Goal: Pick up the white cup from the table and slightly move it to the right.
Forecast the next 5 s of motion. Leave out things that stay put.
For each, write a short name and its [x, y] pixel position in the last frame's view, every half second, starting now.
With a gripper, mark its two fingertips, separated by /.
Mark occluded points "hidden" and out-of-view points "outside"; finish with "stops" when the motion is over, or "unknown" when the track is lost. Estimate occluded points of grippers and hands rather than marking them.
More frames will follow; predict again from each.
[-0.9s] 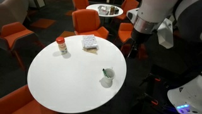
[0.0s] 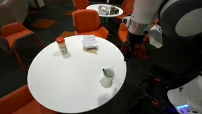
white cup: [109, 75] [109, 75] [109, 75] [109, 75] [109, 75] [109, 75] [109, 75] [109, 75] [107, 68] [105, 63] [100, 67]
green marker: [106, 74] [106, 74] [106, 74] hidden hidden hidden hidden hidden hidden hidden [98, 64]
gripper: [129, 50]/[126, 60] [120, 61]/[118, 71] [111, 68]/[111, 78] [105, 73]/[105, 84] [107, 75]/[107, 86] [109, 78]/[108, 86] [109, 80]/[109, 80] [108, 79]/[108, 79] [104, 72]/[104, 72] [101, 65]/[101, 65] [95, 69]/[95, 69]

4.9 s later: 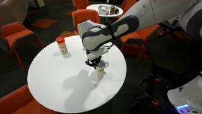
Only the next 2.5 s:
white cup: [101, 66] [93, 72] [90, 73] [89, 75] stops
green marker: [99, 64] [92, 69] [89, 70] stops
gripper: [96, 68]/[96, 68] [87, 73]/[87, 73] [84, 74]/[84, 74] [85, 70]/[78, 73] [93, 58]/[83, 64] [101, 48]/[94, 57]

